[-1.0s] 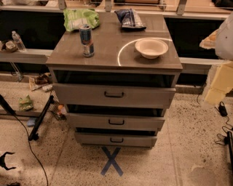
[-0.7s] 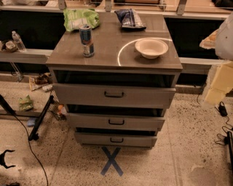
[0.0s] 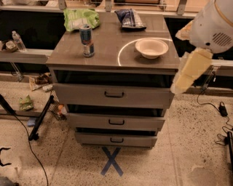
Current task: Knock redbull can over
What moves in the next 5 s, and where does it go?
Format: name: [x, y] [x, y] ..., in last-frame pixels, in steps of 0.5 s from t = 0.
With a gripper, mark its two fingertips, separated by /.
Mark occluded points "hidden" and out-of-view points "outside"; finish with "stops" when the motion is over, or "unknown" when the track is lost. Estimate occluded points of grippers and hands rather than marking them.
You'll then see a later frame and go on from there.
blue and silver Red Bull can: [87, 41] [87, 41] [87, 41] [87, 41] [87, 41] [87, 41] [87, 41] [87, 41] [87, 41] [87, 38] [84, 35]
robot gripper with yellow fingers: [174, 91]/[177, 35] [131, 80]/[139, 34] [107, 68]/[121, 27] [107, 67]/[123, 26] [106, 60]/[127, 25] [104, 52]/[129, 24] [96, 49]/[123, 25] [87, 46]/[113, 26] [81, 45]/[102, 29] [81, 42]/[91, 32] [78, 39]/[84, 32]

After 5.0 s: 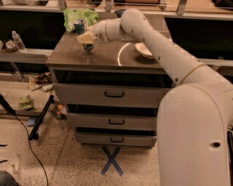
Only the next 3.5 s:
blue and silver Red Bull can: [84, 35] [91, 32] [100, 39] [107, 45] [108, 48] [108, 49] [105, 54] [105, 54]
robot gripper with yellow fingers: [78, 39]/[84, 32] [86, 38]/[90, 30] [97, 45]/[100, 37] [105, 52]/[108, 43] [106, 55]/[109, 46] [106, 55]/[109, 44] [104, 57]/[110, 39] [107, 52]/[113, 34]

